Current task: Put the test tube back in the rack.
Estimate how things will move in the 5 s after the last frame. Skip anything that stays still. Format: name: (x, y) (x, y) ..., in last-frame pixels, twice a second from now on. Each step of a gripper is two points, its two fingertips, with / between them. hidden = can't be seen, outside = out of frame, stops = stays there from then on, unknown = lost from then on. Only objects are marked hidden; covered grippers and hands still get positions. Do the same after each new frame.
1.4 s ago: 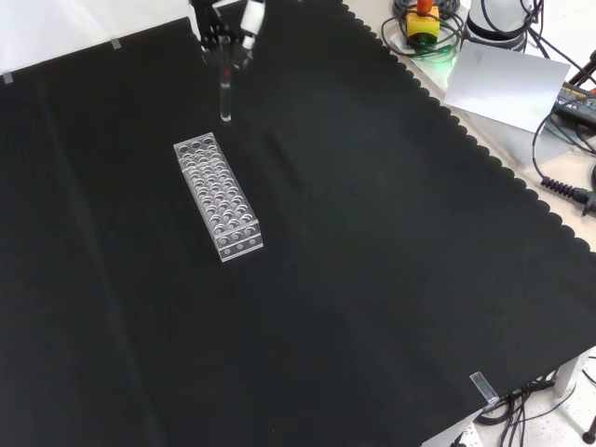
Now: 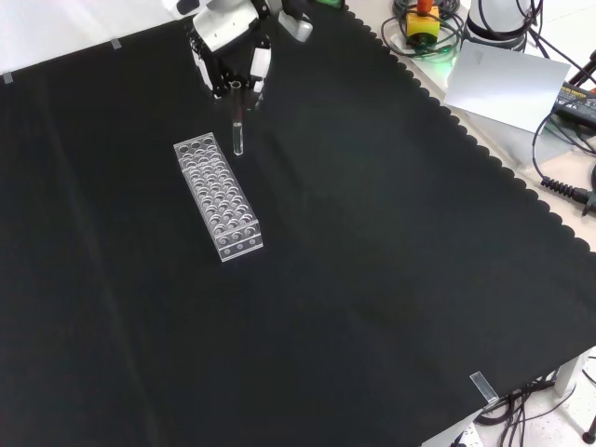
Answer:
clear test tube: (237, 119) (233, 124) (230, 129) (227, 132) (225, 136) (223, 140) (221, 144) (218, 148) (221, 153) (225, 159) (226, 162)
robot gripper: (228, 107)/(248, 107) (224, 112)/(244, 112) (221, 117)/(240, 116) (217, 121)/(237, 120) (214, 126)/(234, 124) (211, 130)/(232, 129) (208, 134)/(229, 133) (205, 139)/(227, 138) (209, 144)/(230, 143) (214, 150)/(235, 149) (216, 153)/(237, 152)

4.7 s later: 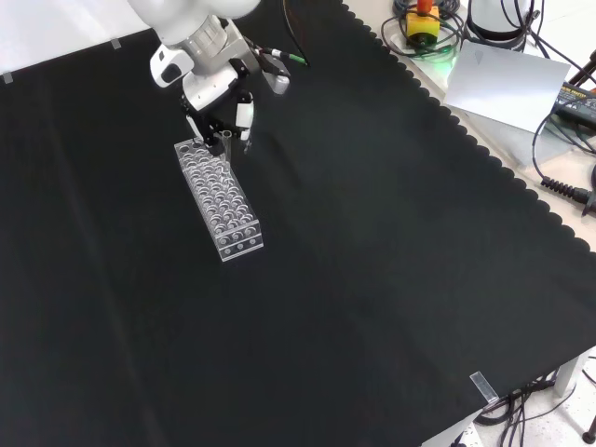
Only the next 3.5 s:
clear test tube: (226, 161) (227, 163) (227, 164) (228, 166) (231, 168) (235, 170) (226, 171) (226, 171)
robot gripper: (216, 152)/(237, 151) (215, 153)/(237, 153) (215, 155)/(236, 154) (215, 157)/(237, 156) (219, 162)/(241, 160) (223, 167)/(246, 164) (171, 168)/(239, 163) (163, 143)/(235, 142)

